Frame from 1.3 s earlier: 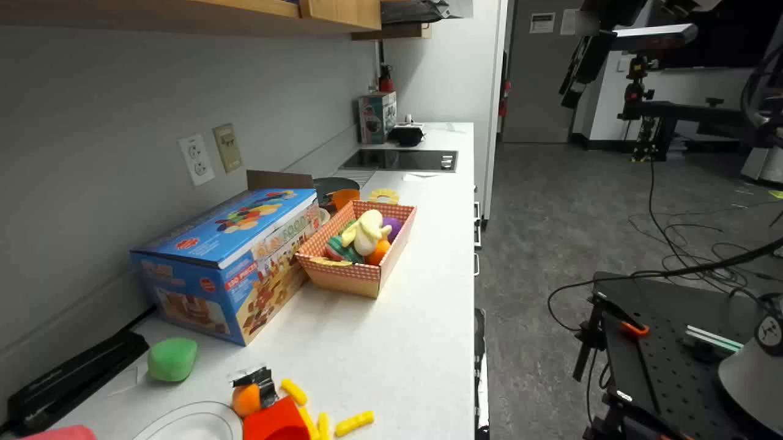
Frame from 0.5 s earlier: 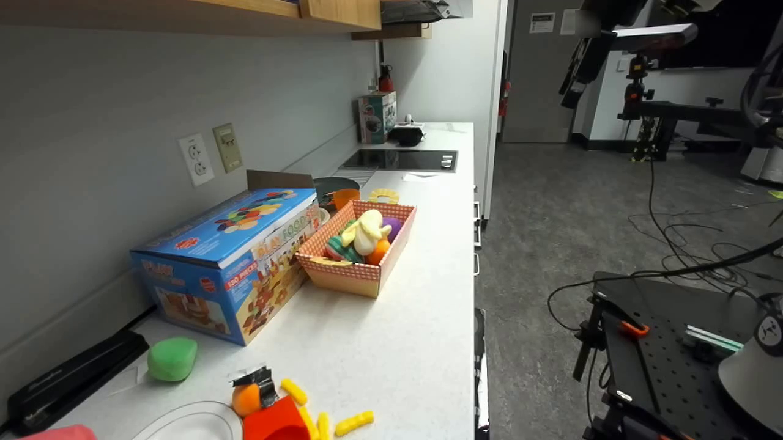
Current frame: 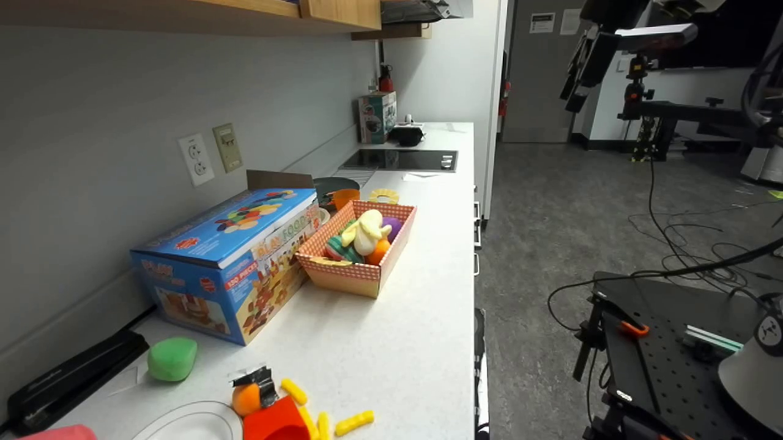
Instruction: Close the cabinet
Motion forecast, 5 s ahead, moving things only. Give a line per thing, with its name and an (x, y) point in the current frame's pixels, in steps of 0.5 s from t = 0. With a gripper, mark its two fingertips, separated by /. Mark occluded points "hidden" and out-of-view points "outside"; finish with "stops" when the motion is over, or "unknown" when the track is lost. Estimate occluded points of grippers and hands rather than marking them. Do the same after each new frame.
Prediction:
black robot gripper: (564, 98)/(573, 110) (549, 82)/(560, 93) (533, 65)/(547, 75) (515, 49)/(531, 57) (498, 41)/(514, 48) (529, 27)/(553, 31) (566, 7)/(602, 6) outside outside outside outside

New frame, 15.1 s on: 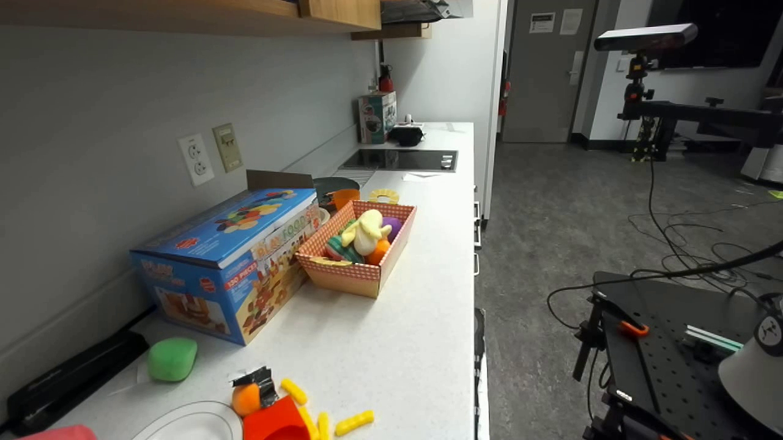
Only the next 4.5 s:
wooden cabinet door: hidden hidden hidden (411, 1) (374, 3) (305, 5) (297, 7) stops

